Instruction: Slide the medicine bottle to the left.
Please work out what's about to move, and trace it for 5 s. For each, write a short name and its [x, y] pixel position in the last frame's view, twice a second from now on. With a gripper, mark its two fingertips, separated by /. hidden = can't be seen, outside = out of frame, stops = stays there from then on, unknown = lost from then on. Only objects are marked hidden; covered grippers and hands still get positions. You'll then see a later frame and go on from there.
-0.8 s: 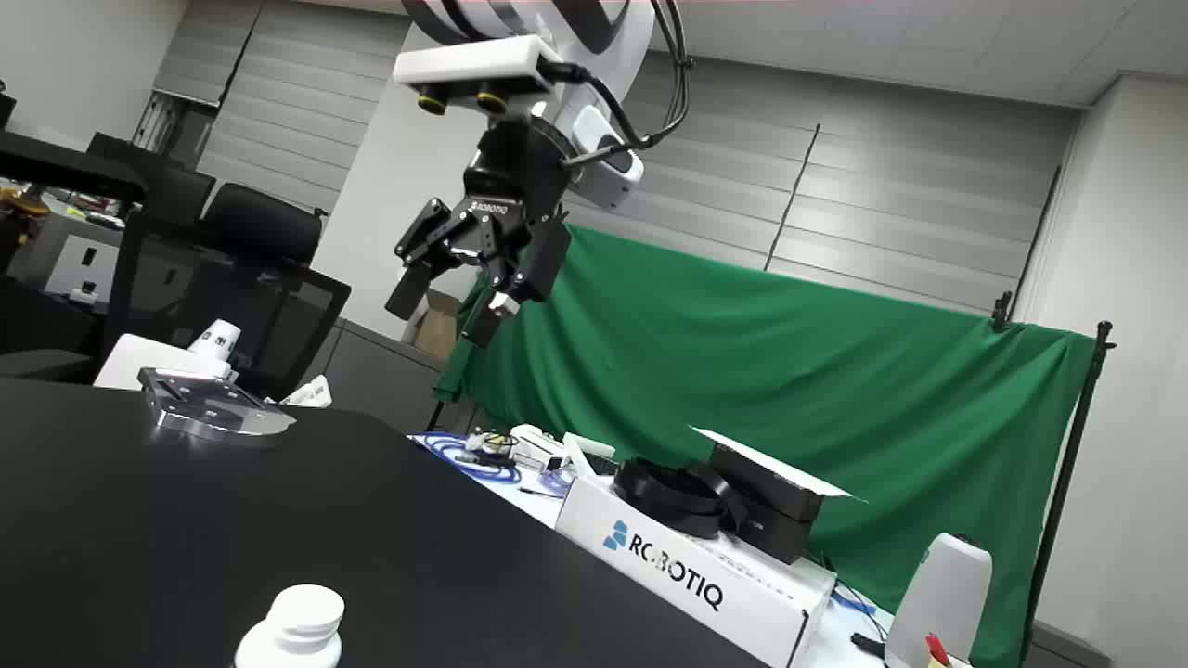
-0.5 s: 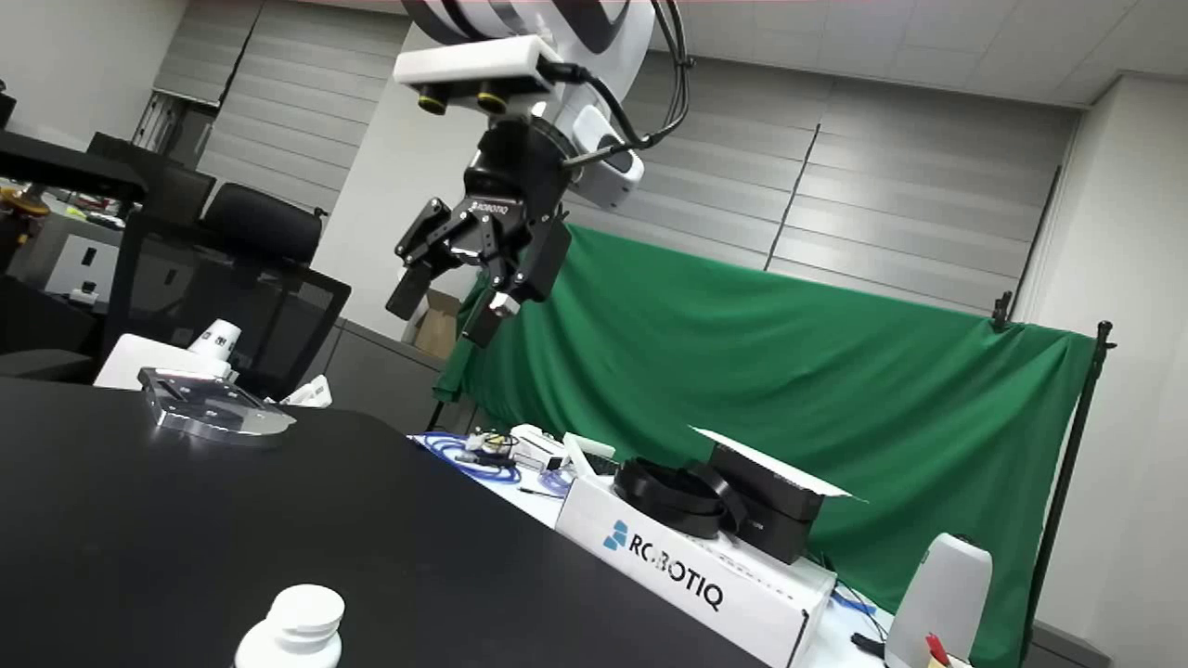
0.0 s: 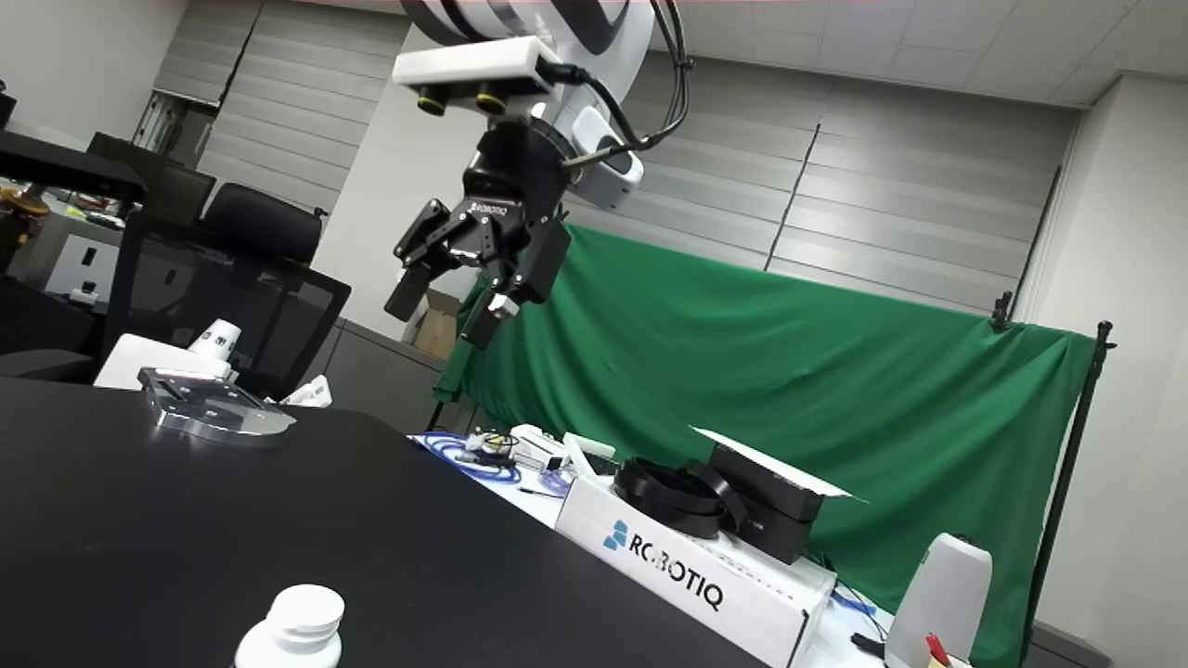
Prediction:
white medicine bottle: [286, 664] [286, 664] [286, 664] [286, 664] [286, 664] [286, 664] [288, 666] [311, 661] [388, 607] [363, 553] [338, 500]
black two-finger gripper: [395, 315]/[473, 347] [369, 371]/[444, 411] [345, 448]/[416, 506] [323, 510]/[390, 579] [308, 535]/[369, 608] [292, 561]/[349, 636] [303, 605]/[330, 657] [326, 597]/[354, 650] [397, 538]/[433, 572] [369, 496]/[403, 524] [340, 455]/[373, 475]

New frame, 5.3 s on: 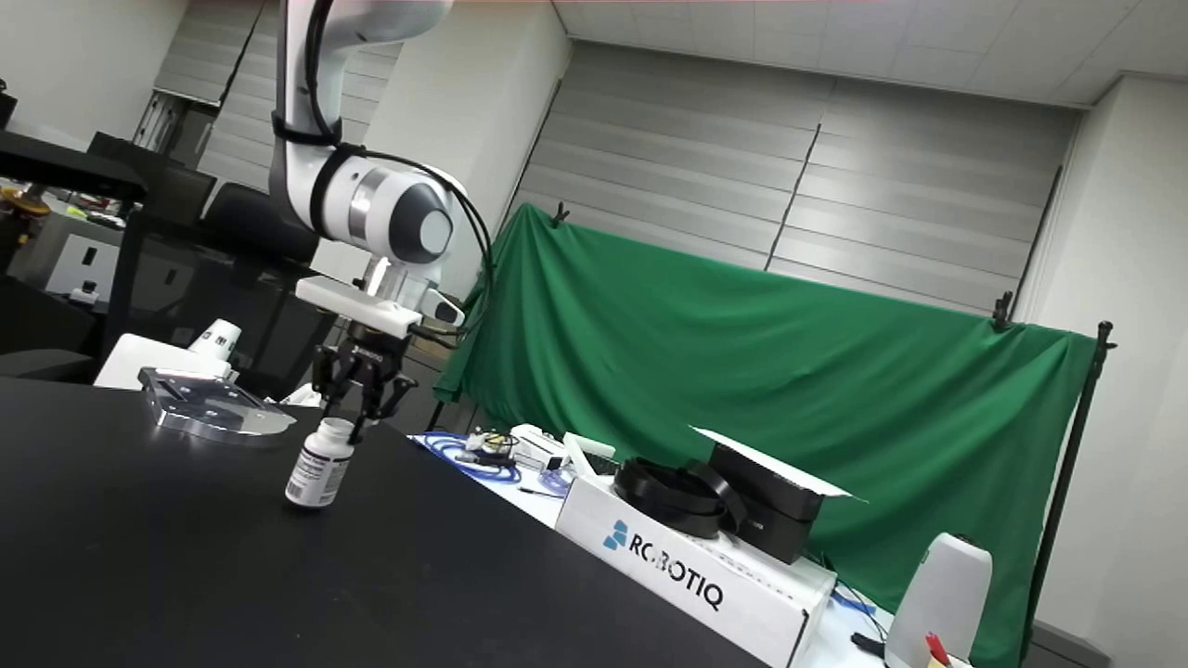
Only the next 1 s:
black two-finger gripper: [321, 427]/[353, 443] [305, 420]/[357, 437] [336, 380]/[399, 403]

